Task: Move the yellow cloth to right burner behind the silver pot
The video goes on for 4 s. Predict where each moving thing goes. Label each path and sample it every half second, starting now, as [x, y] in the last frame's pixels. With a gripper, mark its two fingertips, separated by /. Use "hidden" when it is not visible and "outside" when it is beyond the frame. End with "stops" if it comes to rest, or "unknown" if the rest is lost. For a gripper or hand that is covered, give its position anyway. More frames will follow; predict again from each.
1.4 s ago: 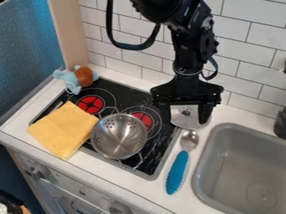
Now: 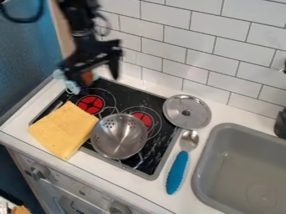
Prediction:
yellow cloth: [64, 130] [64, 130] [64, 130] [65, 128] [71, 118] [89, 108] [120, 102] [139, 112] [147, 123]
blue and brown plush toy: [77, 78] [77, 78] [77, 78] [77, 78] [78, 77] [81, 72] [84, 72] stops
round silver lid: [187, 112] [187, 112] [187, 112] [187, 112] [187, 112] [187, 112] [187, 112] [190, 113] [193, 113]
black robot gripper: [82, 88]/[116, 80] [62, 107]/[92, 97] [42, 127]/[69, 113] [52, 130]/[78, 120] [59, 123]/[84, 114] [79, 111]/[101, 103] [109, 106]/[131, 98] [127, 116]/[152, 109] [135, 124]/[161, 118]

